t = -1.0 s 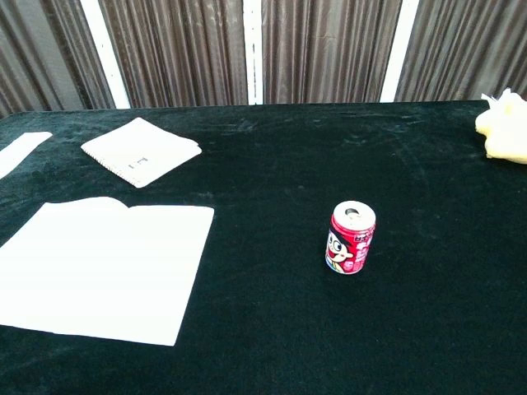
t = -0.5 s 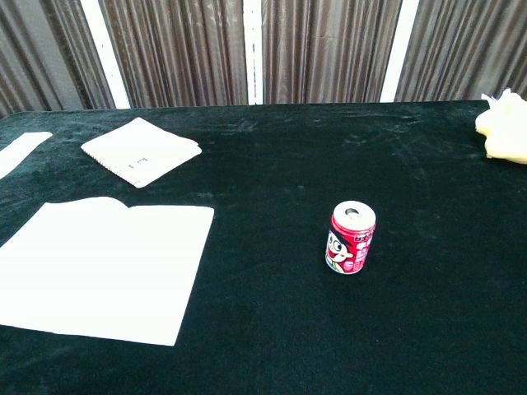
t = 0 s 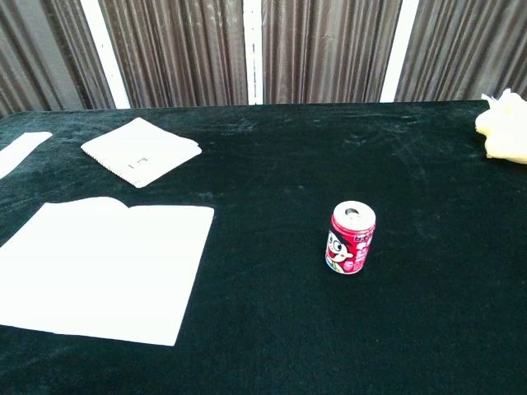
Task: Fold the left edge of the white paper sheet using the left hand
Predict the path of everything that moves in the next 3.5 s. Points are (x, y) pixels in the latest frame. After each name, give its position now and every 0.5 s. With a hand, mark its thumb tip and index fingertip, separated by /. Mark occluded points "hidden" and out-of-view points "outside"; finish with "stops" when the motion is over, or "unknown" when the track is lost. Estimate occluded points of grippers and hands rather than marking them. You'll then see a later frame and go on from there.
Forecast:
white folding paper sheet: (96, 268) (96, 268) (97, 268) (98, 266) (113, 249) (121, 231) (145, 257) (144, 258)
left robot hand with orange fingertips: outside outside (0, 302)/(34, 232) (1, 296)/(56, 230) (16, 281)/(71, 219) (35, 243)/(86, 177) (45, 238)/(96, 147) (26, 244)/(77, 139)

